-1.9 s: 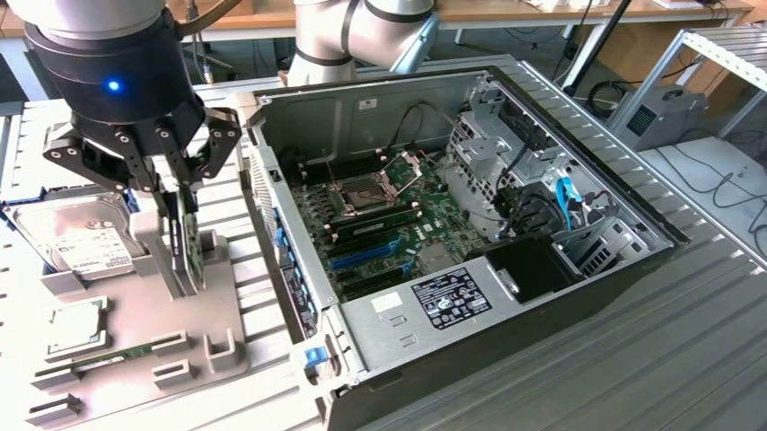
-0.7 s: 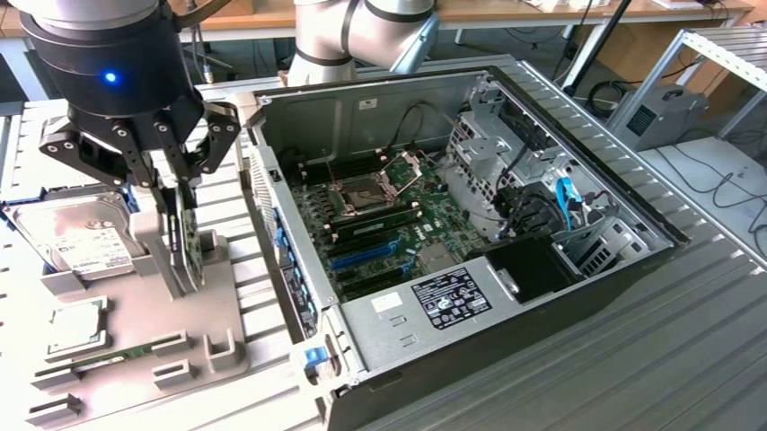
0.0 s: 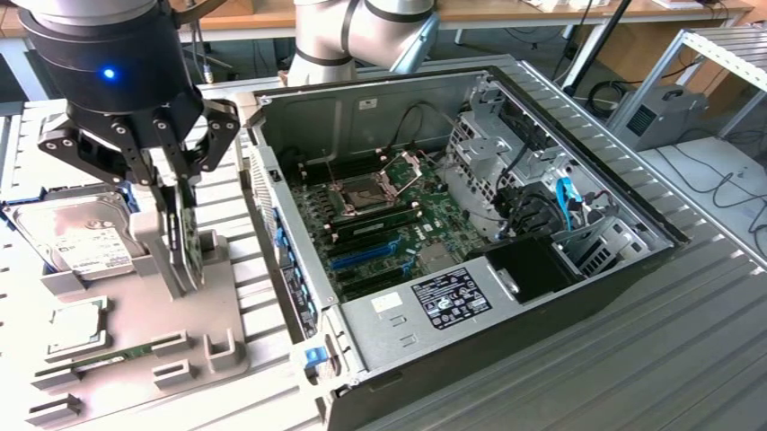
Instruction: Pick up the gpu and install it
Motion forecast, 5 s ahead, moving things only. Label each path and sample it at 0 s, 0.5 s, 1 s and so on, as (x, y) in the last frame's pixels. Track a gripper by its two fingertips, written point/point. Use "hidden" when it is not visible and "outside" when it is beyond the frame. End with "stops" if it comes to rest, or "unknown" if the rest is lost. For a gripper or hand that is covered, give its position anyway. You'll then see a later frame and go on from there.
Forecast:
graphics card: (179, 225) (179, 223) (179, 222) (179, 220) (178, 218) (177, 216) (177, 214) (176, 213) stops
gripper: (189, 201)/(170, 205) (189, 200)/(169, 203) (189, 198)/(169, 202) (188, 197)/(169, 200) (188, 195)/(168, 199) (187, 194)/(167, 197) (187, 192)/(167, 195) (187, 190)/(167, 193) stops

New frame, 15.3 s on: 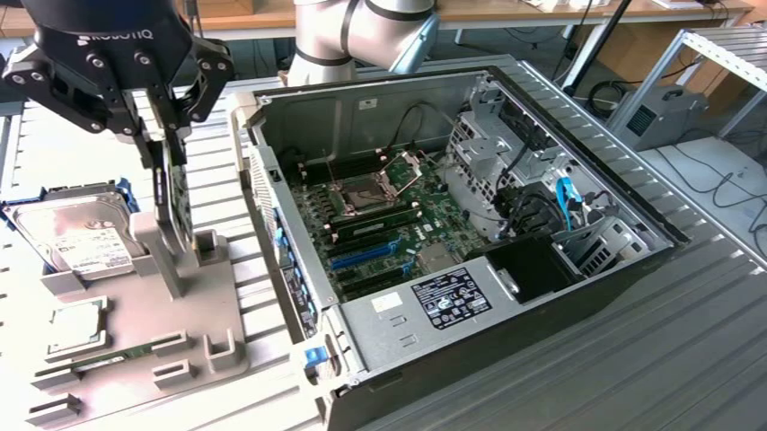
graphics card: (169, 182) (171, 180) (180, 177) (210, 171) (228, 168) (230, 167) (233, 166) (237, 166) (242, 165) (246, 164) (249, 164)
gripper: (179, 160)/(157, 163) (178, 158)/(156, 161) (190, 155)/(168, 158) (221, 150)/(201, 153) (236, 149)/(216, 152) (239, 148)/(219, 151) (242, 148)/(222, 151) (245, 148)/(226, 150) (249, 147)/(229, 150) (252, 147)/(233, 149) (256, 146)/(237, 149)

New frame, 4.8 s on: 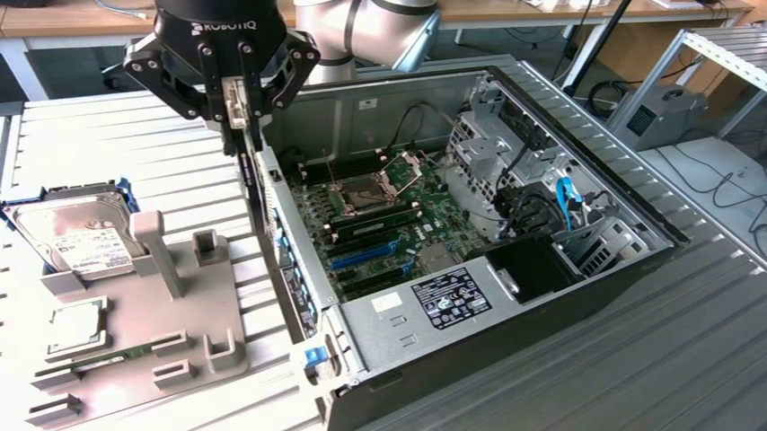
graphics card: (248, 164) (251, 164) (255, 164) (260, 163) (265, 162) (270, 161) (276, 160) (279, 160) (283, 160) (286, 159) (289, 158)
gripper: (254, 146)/(235, 149) (258, 146)/(238, 149) (261, 145)/(242, 148) (266, 145)/(247, 148) (272, 144)/(253, 147) (277, 143)/(258, 146) (281, 143)/(262, 145) (285, 142)/(266, 145) (288, 142)/(270, 144) (292, 141)/(273, 144) (295, 141)/(277, 143)

